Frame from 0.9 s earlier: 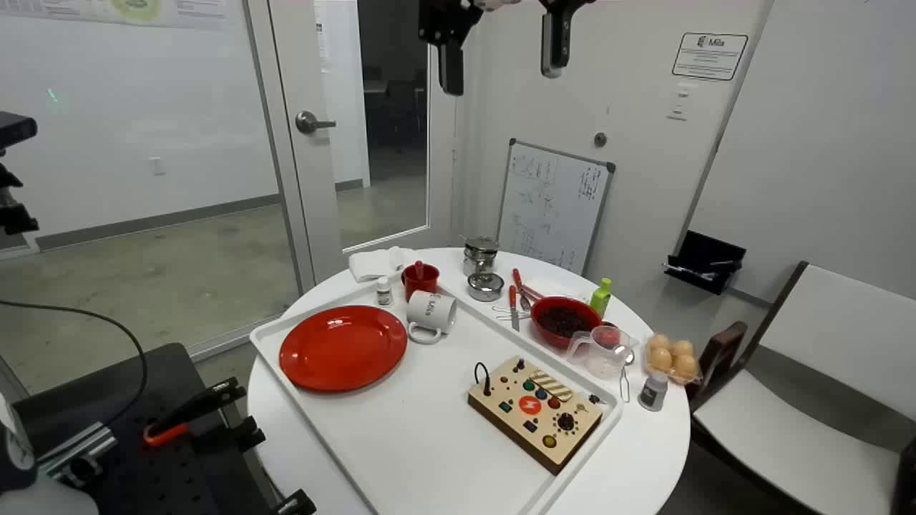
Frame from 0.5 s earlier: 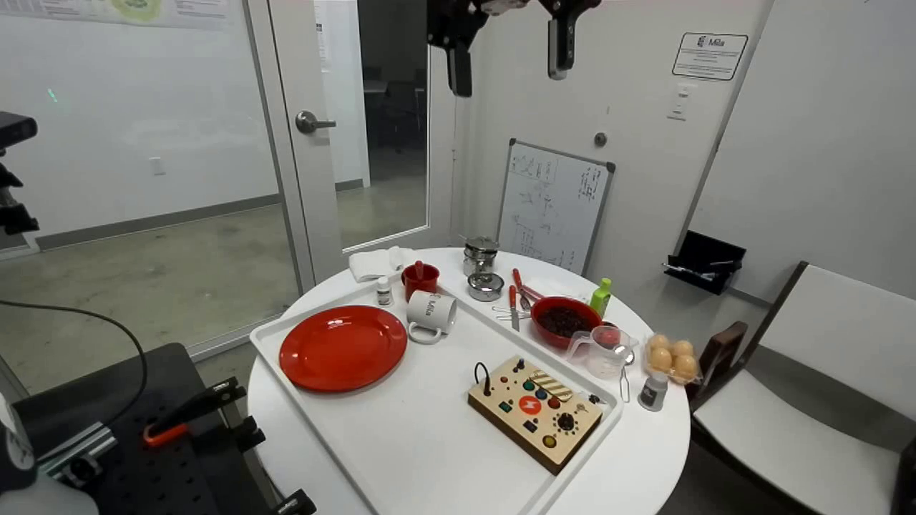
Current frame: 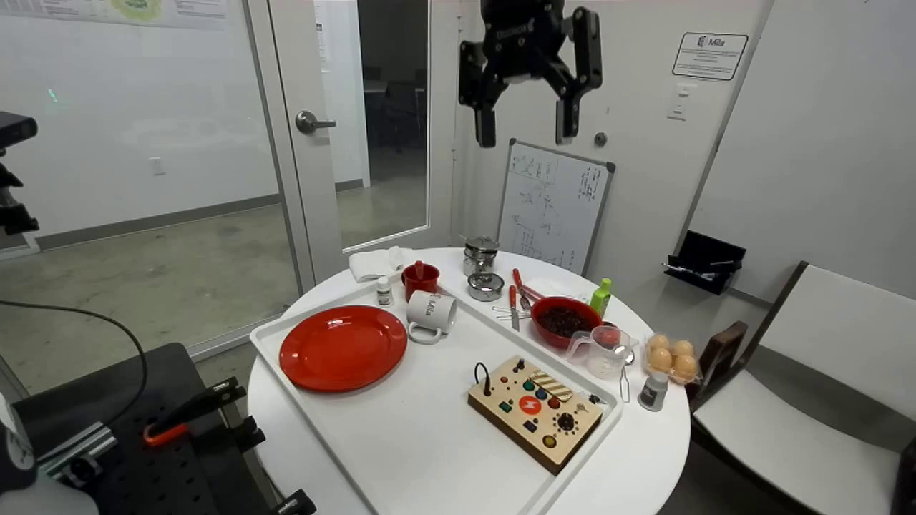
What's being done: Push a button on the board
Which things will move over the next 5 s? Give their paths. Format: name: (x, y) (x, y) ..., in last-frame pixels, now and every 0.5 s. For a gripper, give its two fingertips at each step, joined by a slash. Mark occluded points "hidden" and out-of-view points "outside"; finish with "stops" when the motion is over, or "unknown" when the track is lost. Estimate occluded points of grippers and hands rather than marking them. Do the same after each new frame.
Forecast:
gripper: (561, 143)/(490, 147) (527, 243)/(475, 226) (525, 246)/(473, 228) (527, 280)/(478, 261) (520, 328)/(480, 304) (518, 337)/(480, 311) (516, 347)/(480, 322) (505, 364)/(483, 347) (495, 363)/(492, 360) (495, 362)/(495, 362) (502, 364)/(502, 364)

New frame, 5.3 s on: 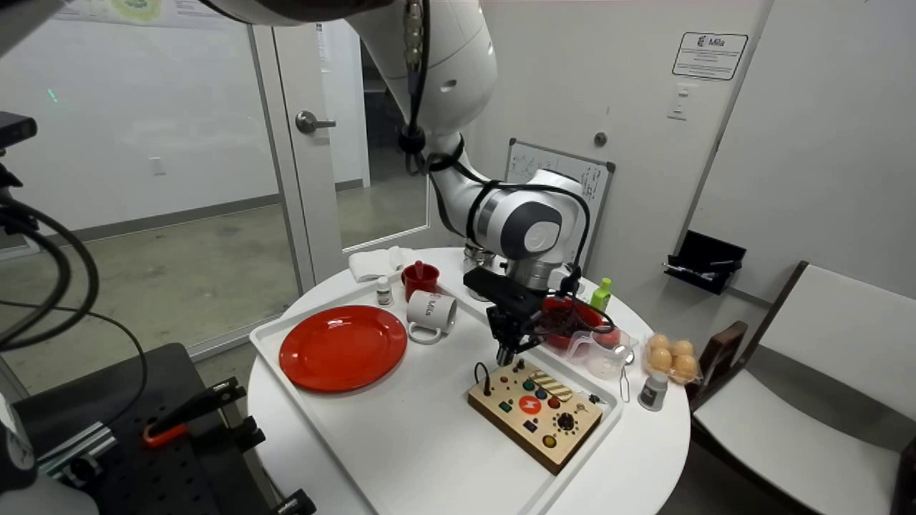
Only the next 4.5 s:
gripper: (503, 365)/(503, 364) (503, 370)/(502, 369) (503, 372)/(503, 372) (503, 375)/(503, 374) (505, 375)/(505, 375) (506, 378)/(506, 377) (506, 379)/(505, 379) (508, 377)/(508, 377) (527, 355)/(527, 354) (523, 340)/(523, 339)

